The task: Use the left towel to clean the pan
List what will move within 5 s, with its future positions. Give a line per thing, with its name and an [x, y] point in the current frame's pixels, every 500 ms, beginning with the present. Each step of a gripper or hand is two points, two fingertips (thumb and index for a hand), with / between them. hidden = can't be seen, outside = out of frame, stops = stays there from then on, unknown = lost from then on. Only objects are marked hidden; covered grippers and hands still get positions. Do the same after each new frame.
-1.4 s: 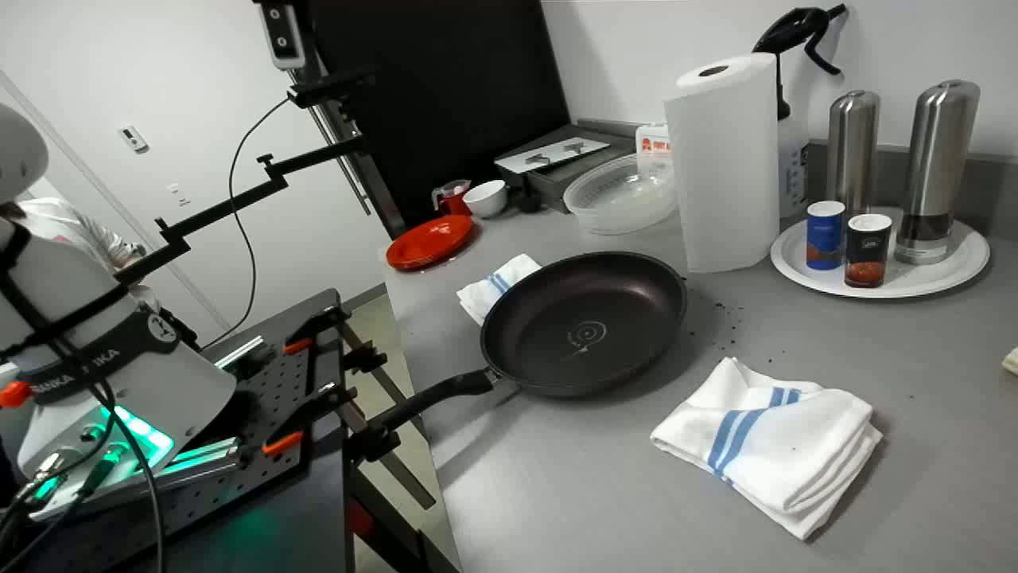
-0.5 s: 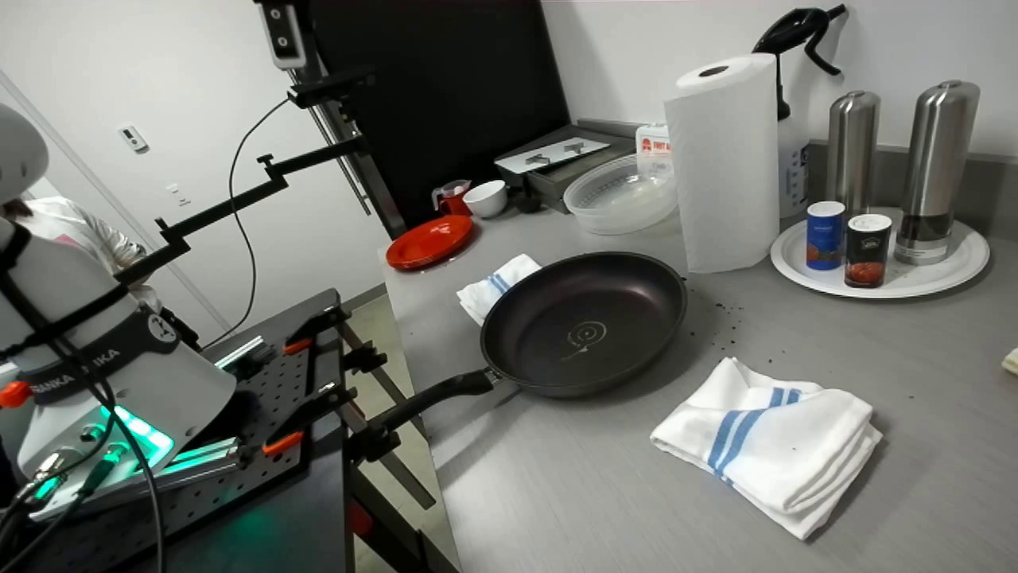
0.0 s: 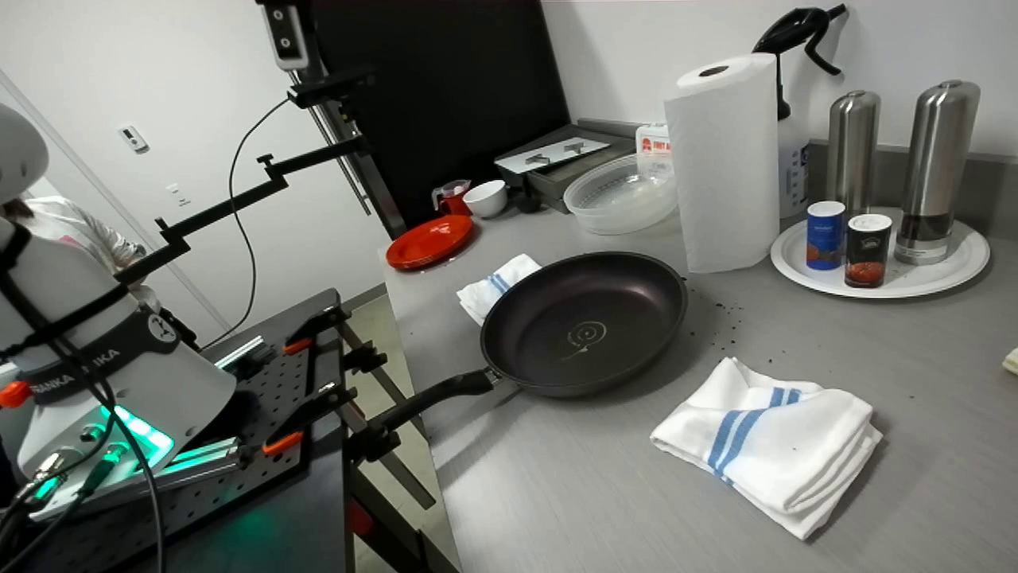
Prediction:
human hand on the left: outside outside [181, 291]/[197, 291] [187, 289]/[203, 289] [198, 284]/[214, 286] [208, 279]/[224, 282] [210, 279]/[226, 282] [220, 279]/[236, 282] [231, 280]/[243, 283] [235, 286]/[249, 289] [240, 290]/[253, 295]
gripper: [297, 67]/[315, 83] [389, 131]/[382, 127] [457, 204]/[433, 191] [505, 235]/[476, 221] [523, 236]/[494, 222] [513, 243]/[484, 229] [500, 258]/[465, 248] [504, 259]/[467, 256] [515, 269]/[480, 267] [516, 275]/[483, 272] [521, 285]/[488, 281]

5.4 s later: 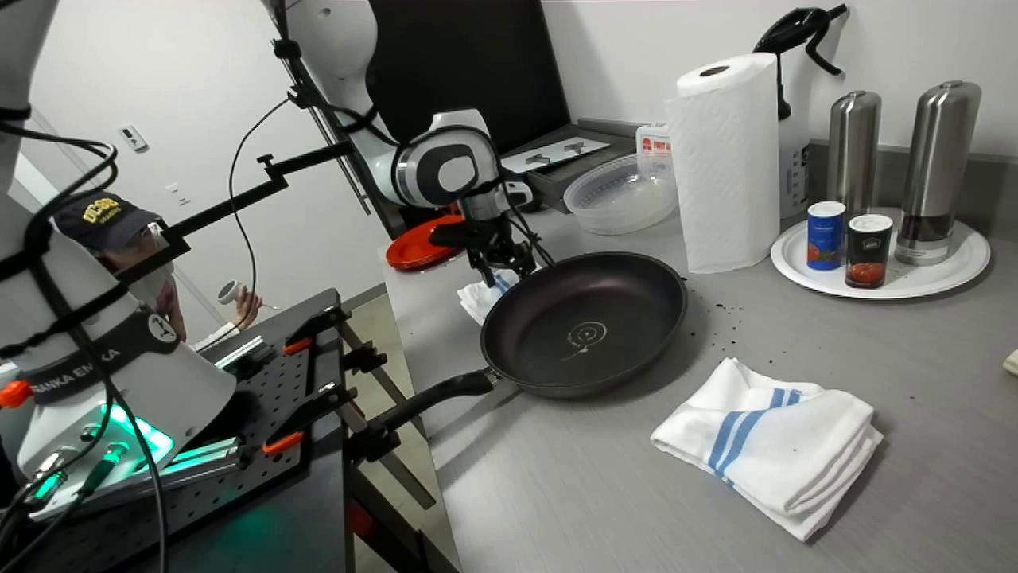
white towel with blue stripes: [503, 291] [503, 291] [503, 292] [504, 293] [505, 292] [508, 289] [509, 286] [510, 286] [515, 279] [523, 268] [521, 264]
human hand on the left: [240, 293]/[253, 296] [239, 294]/[252, 297] [238, 294]/[251, 298] [235, 293]/[248, 296] [229, 289]/[242, 292] [226, 289]/[239, 290] [226, 290]/[239, 292] [221, 287]/[235, 289] [207, 275]/[223, 278] [200, 269]/[216, 272] [210, 278]/[224, 281]
gripper: [526, 289]/[493, 285] [527, 289]/[494, 285] [520, 294]/[504, 292] [512, 297]/[512, 297] [517, 295]/[512, 294] [520, 288]/[515, 287] [520, 284]/[518, 284] [520, 285]/[519, 284] [524, 274]/[523, 274] [525, 247]/[524, 247] [520, 244]/[518, 244]

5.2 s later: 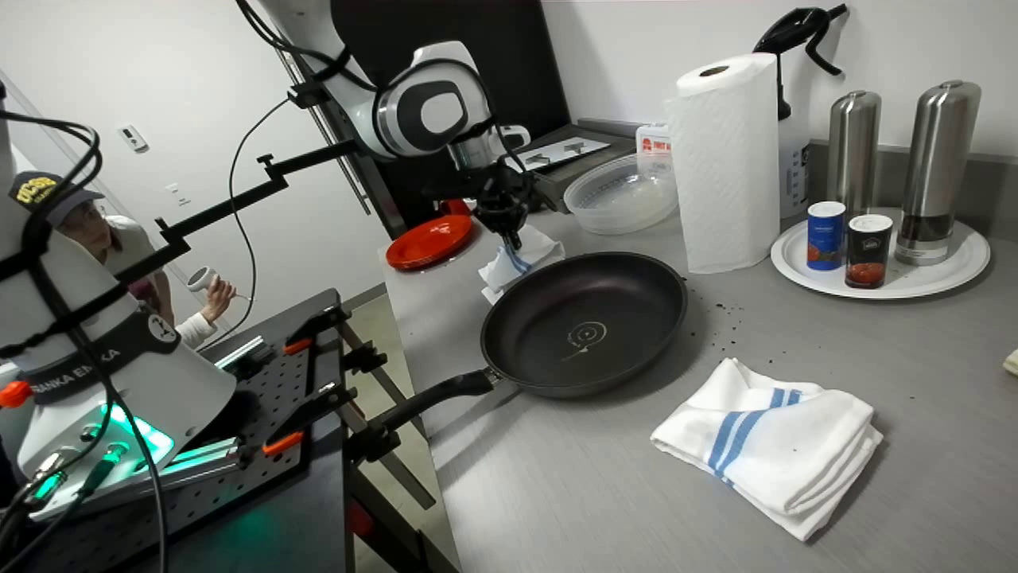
white towel with blue stripes: [520, 263] [513, 276] stops
human hand on the left: [213, 282]/[227, 285] [233, 285]/[246, 288] [245, 285]/[258, 288] [244, 282]/[255, 285] [238, 278]/[250, 282] [232, 274]/[244, 278] [226, 269]/[239, 274] [231, 268]/[244, 271] [236, 273]/[248, 277] stops
gripper: [517, 249]/[516, 249] [512, 266]/[511, 266] [513, 280]/[512, 279] [519, 284]/[517, 283] [523, 280]/[503, 275] [522, 266]/[492, 258] [510, 272]/[479, 266] [506, 271]/[475, 272] [510, 270]/[480, 274] [514, 277]/[485, 280] [511, 285]/[482, 288]

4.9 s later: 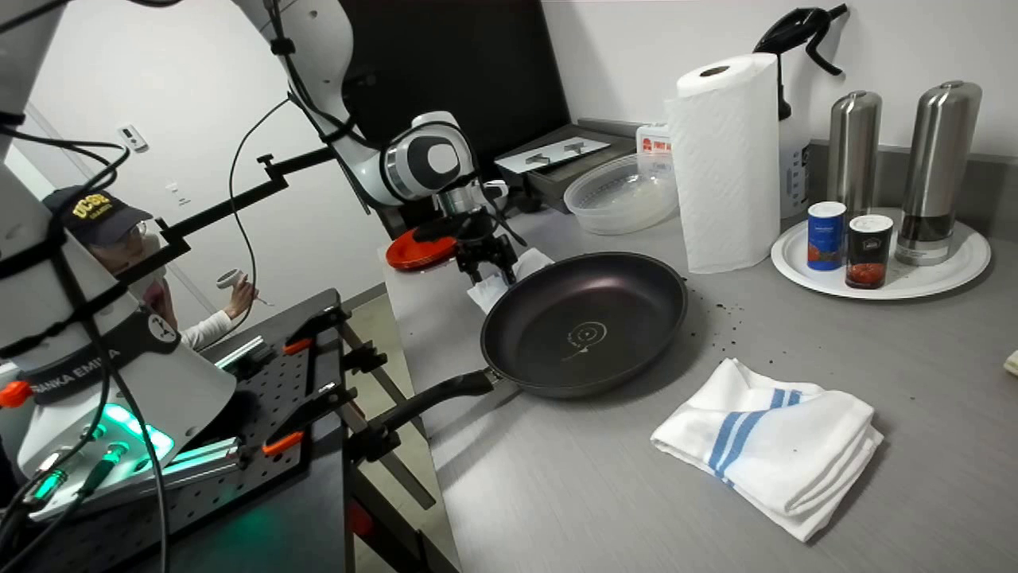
white towel with blue stripes: [509, 282] [507, 282] [507, 280] [507, 280] [507, 280] [507, 280] [510, 278] [516, 254] [522, 223] [529, 196] [545, 183]
human hand on the left: [237, 279]/[250, 283] [237, 282]/[250, 285] [236, 279]/[249, 283] [230, 275]/[243, 279] [229, 275]/[243, 279] [229, 277]/[243, 279] [216, 265]/[230, 267] [183, 253]/[200, 257] [148, 261]/[167, 263] [140, 272]/[158, 273] [147, 275]/[165, 271]
gripper: [512, 284]/[482, 287] [508, 290]/[488, 292] [506, 292]/[500, 292] [506, 290]/[500, 290] [509, 287]/[500, 287] [507, 285]/[499, 285] [506, 283]/[502, 283] [516, 246]/[511, 247] [510, 204]/[504, 205] [521, 165]/[515, 166] [540, 164]/[534, 164]

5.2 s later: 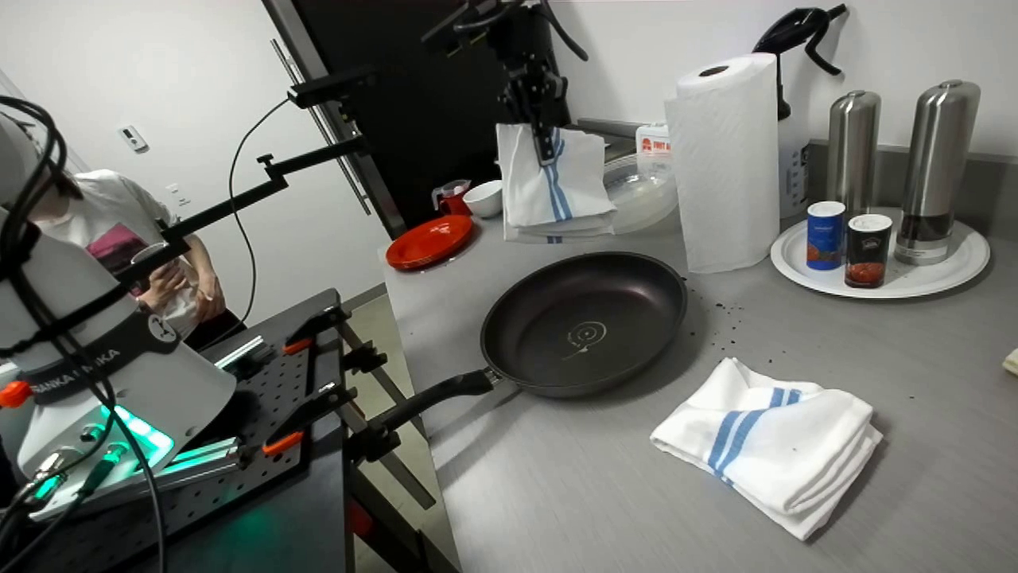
white towel with blue stripes: [553, 183] [577, 186] [575, 202] [570, 219] [566, 229] [550, 227] [538, 246] [529, 264] [528, 277] [533, 291] [539, 297]
human hand on the left: [154, 274]/[173, 267] [153, 289]/[172, 282] [153, 296]/[171, 290] [153, 303]/[170, 298] [162, 302]/[180, 296] [172, 313]/[190, 307] [186, 320]/[204, 313] [199, 326]/[217, 319] [209, 330]/[227, 324] [218, 331]/[234, 325] [221, 333]/[237, 326]
human hand on the right: [197, 309]/[204, 322] [200, 313]/[208, 326] [203, 316]/[211, 328] [206, 319]/[214, 331] [208, 320]/[216, 331] [218, 321]/[226, 332] [224, 321]/[233, 331] [229, 319]/[238, 329] stops
gripper: [550, 164]/[544, 164] [574, 167]/[568, 167] [574, 178]/[569, 176] [570, 204]/[565, 200] [566, 215]/[562, 211] [549, 210]/[546, 206] [537, 236]/[534, 231] [528, 255]/[526, 250] [523, 271]/[521, 265] [525, 285]/[523, 279] [535, 290]/[533, 284]

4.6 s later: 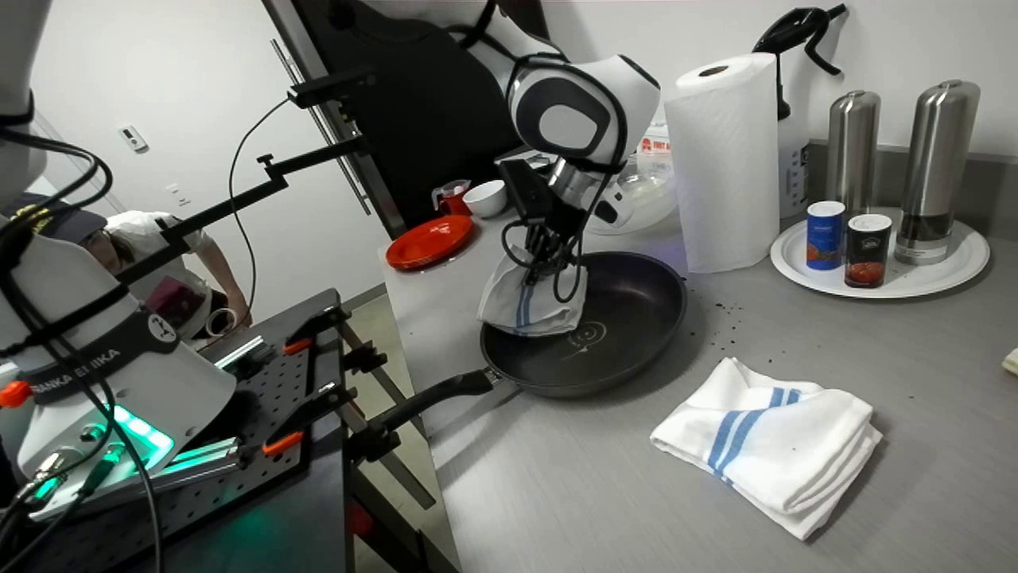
white towel with blue stripes: [534, 294] [540, 297] [547, 302] [562, 313] [583, 329] [606, 343] [647, 341] [665, 294] [633, 239] [588, 218] [543, 198]
human hand on the left: [219, 331]/[235, 325] [222, 333]/[237, 327] [223, 334]/[239, 328] outside outside outside outside [154, 301]/[172, 297] [159, 275]/[177, 271] [174, 259]/[191, 257] [189, 243]/[205, 243]
gripper: [527, 287]/[525, 281] [536, 291]/[534, 285] [540, 297]/[538, 292] [553, 315]/[551, 310] [582, 337]/[578, 332] [612, 364]/[607, 359] [642, 358]/[636, 354] [668, 286]/[660, 285] [627, 198]/[620, 198] [575, 180]/[569, 181] [535, 179]/[530, 179]

